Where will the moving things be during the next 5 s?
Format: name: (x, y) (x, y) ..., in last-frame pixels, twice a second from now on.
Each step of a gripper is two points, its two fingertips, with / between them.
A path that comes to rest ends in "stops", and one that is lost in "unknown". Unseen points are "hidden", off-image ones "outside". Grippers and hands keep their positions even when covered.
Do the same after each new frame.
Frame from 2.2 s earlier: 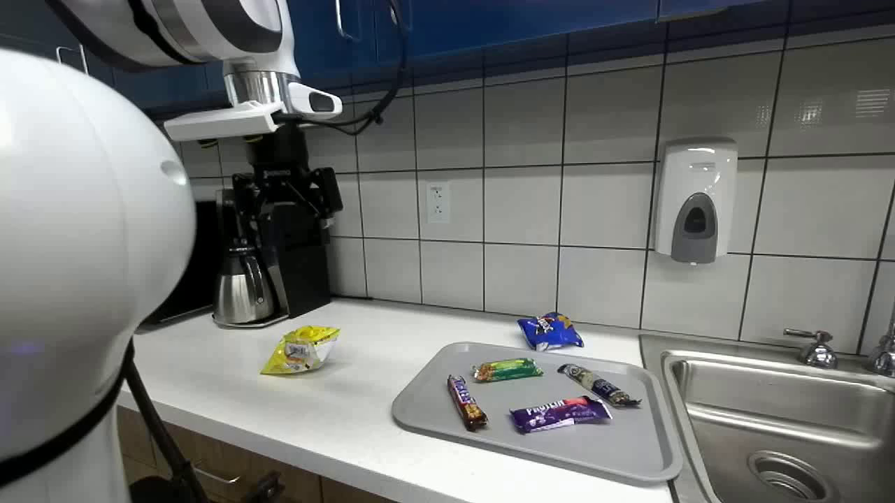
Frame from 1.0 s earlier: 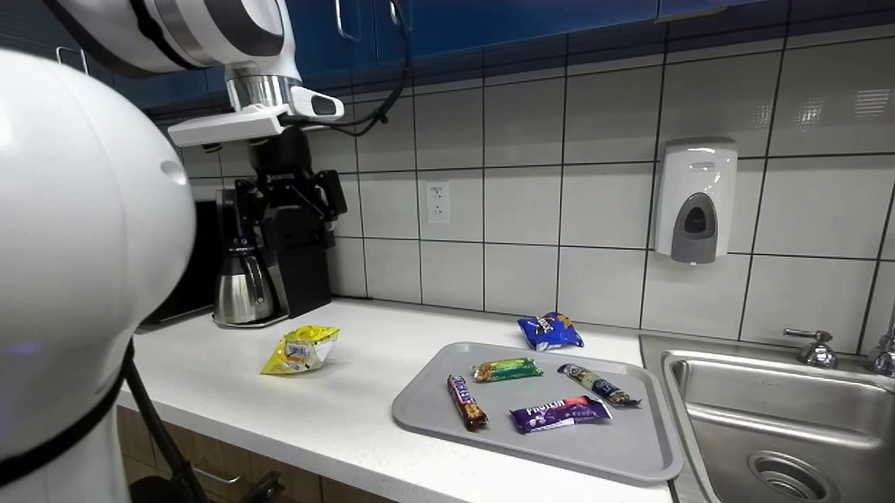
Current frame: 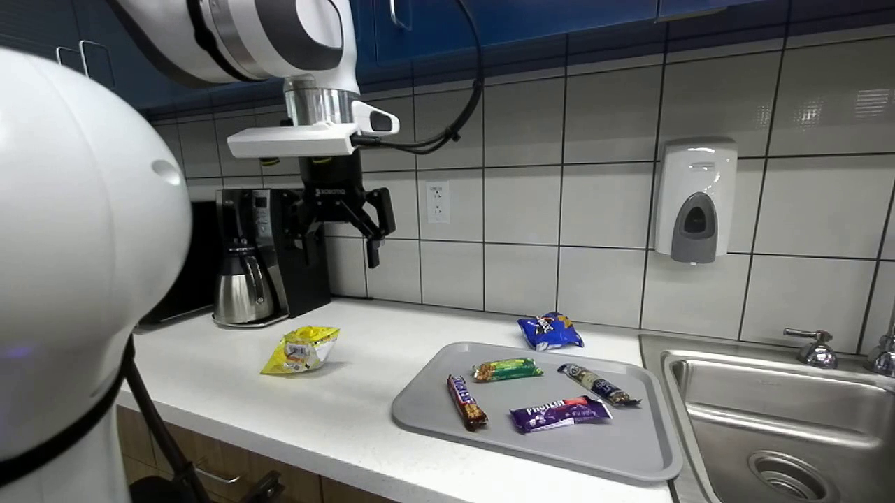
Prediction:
gripper: (374, 265)/(315, 265) (389, 261)/(329, 261) (413, 268)/(351, 267) (434, 287)/(373, 287) (447, 308)/(387, 311) (457, 329)/(398, 333) (462, 351)/(404, 357) (472, 368)/(416, 375) (482, 375)/(428, 383) (485, 382)/(432, 390) (489, 389)/(437, 397)

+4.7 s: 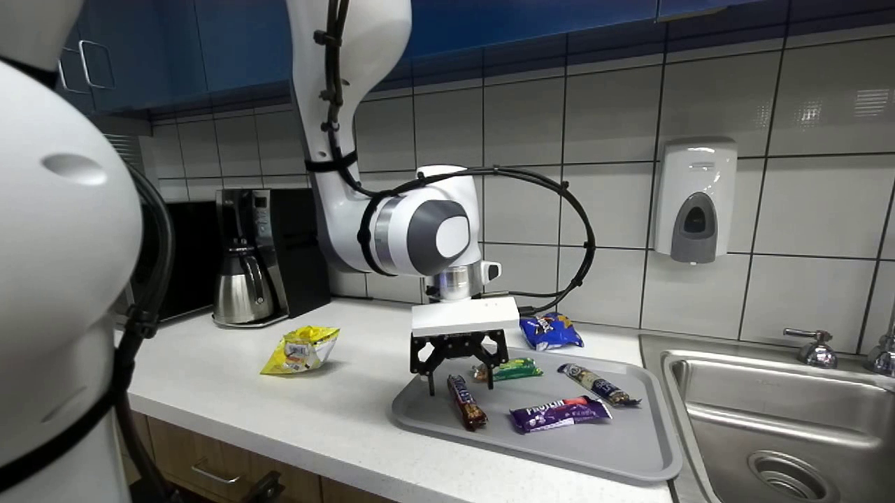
brown Snickers bar: (466, 401) (466, 401) (466, 401) (464, 396) (463, 392) (460, 385) (450, 367) (423, 357) (391, 351) (365, 353) (348, 361)
gripper: (487, 386)/(434, 394) (489, 391)/(437, 400) (488, 395)/(436, 403) (472, 404)/(450, 408) (468, 403)/(455, 405) (465, 386)/(454, 388) (455, 370)/(444, 372) (428, 359)/(417, 361) (396, 352)/(386, 354) (371, 356)/(361, 357) (354, 363)/(343, 364)

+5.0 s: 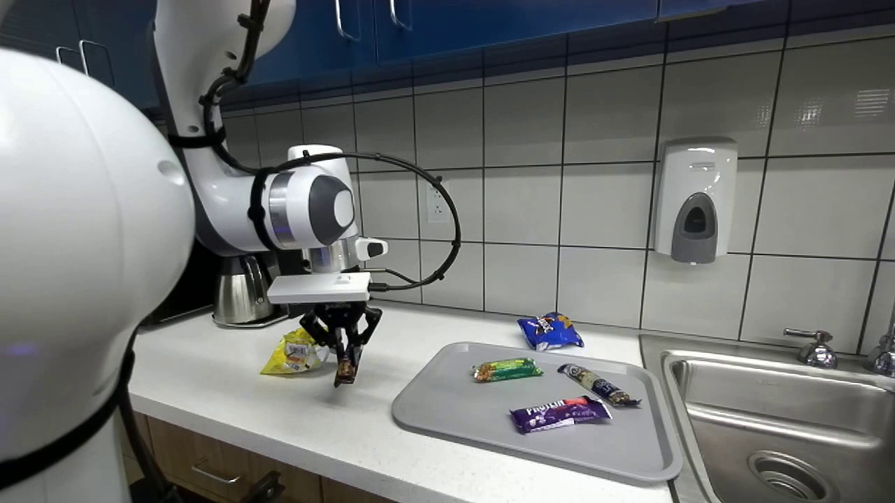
brown Snickers bar: (348, 361) (340, 372) (337, 384) (338, 398) stops
gripper: (354, 363)/(343, 364) (345, 375)/(334, 375) (343, 386)/(332, 387) (354, 384)/(323, 386) (375, 373)/(326, 375) (404, 363)/(355, 364) (438, 361)/(390, 358) (464, 359)/(416, 355) (480, 354)/(433, 349) (495, 361)/(451, 353) (505, 366)/(464, 358)

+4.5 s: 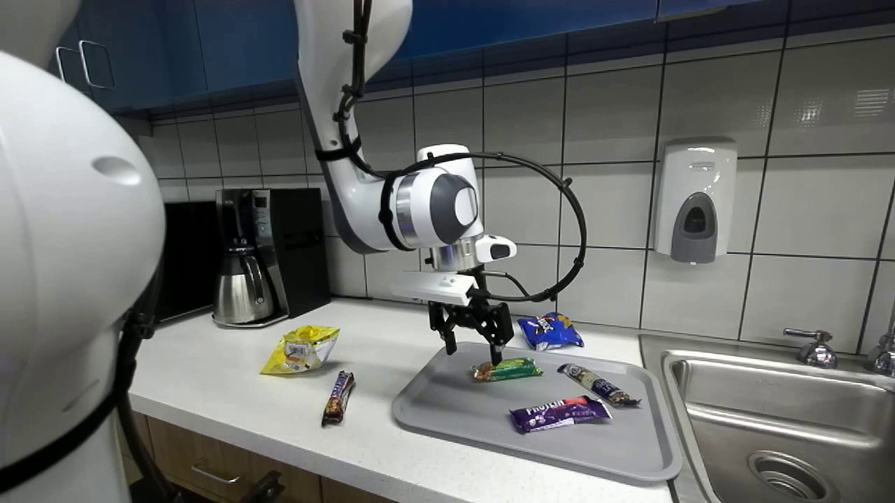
green granola bar: (506, 369) (506, 369) (506, 369) (506, 369) (506, 369) (506, 369) (508, 369) (510, 370) (513, 370) (509, 355) (489, 341)
gripper: (496, 362)/(452, 354) (505, 366)/(465, 358) (512, 368)/(475, 360) (519, 369)/(484, 360) (521, 371)/(488, 362) (523, 374)/(490, 365) (524, 378)/(494, 369) (518, 379)/(504, 375) (519, 377)/(506, 373) (516, 361)/(504, 357) (495, 348)/(483, 344)

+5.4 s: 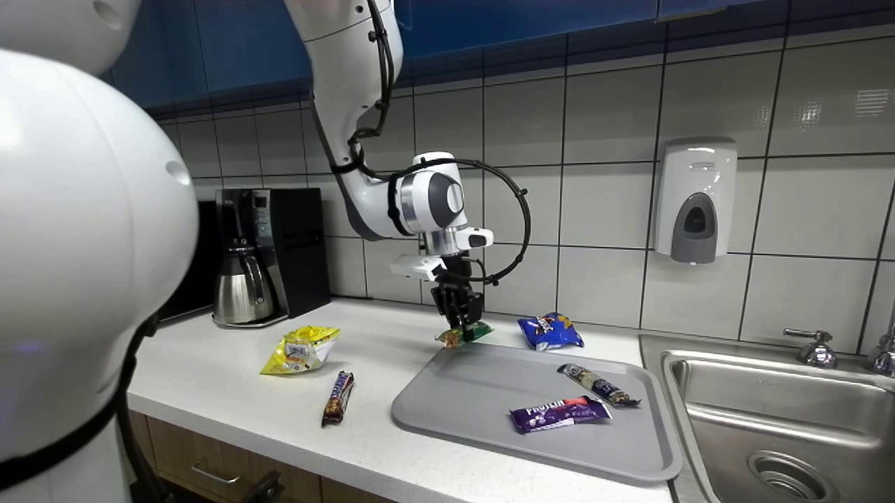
green granola bar: (463, 334) (435, 330) (410, 333) (397, 339) (388, 347) (384, 356) stops
gripper: (470, 340)/(458, 336) (440, 335)/(428, 331) (414, 336)/(402, 333) (398, 342)/(387, 338) (391, 352)/(380, 349) (394, 354)/(374, 349) (399, 348)/(371, 340) (410, 338)/(383, 330) (426, 336)/(399, 327) (446, 338)/(420, 327) (475, 349)/(447, 336)

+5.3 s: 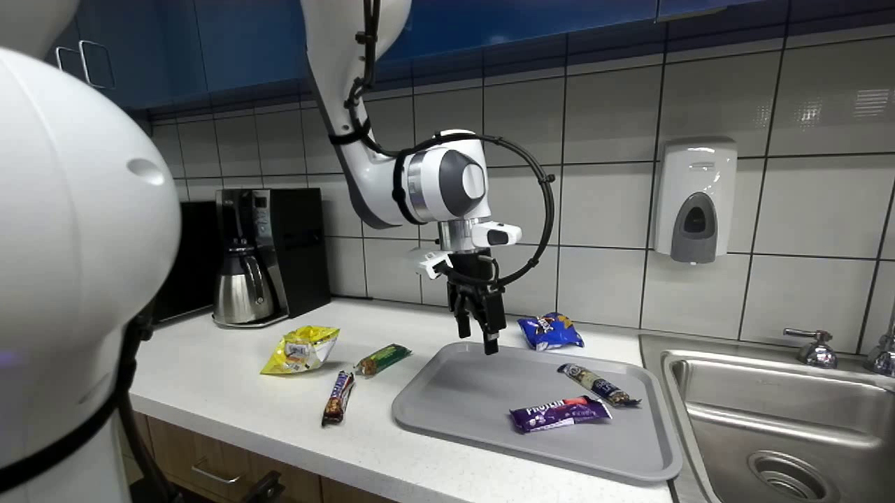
gripper: (493, 352)/(466, 338) (516, 363)/(487, 347) (540, 373)/(508, 355) (559, 384)/(524, 365) (567, 401)/(530, 380) (572, 410)/(535, 389) (579, 418)/(541, 396) (582, 423)/(551, 406) (572, 422)/(563, 416) (572, 418)/(565, 414) (571, 409)/(564, 404)

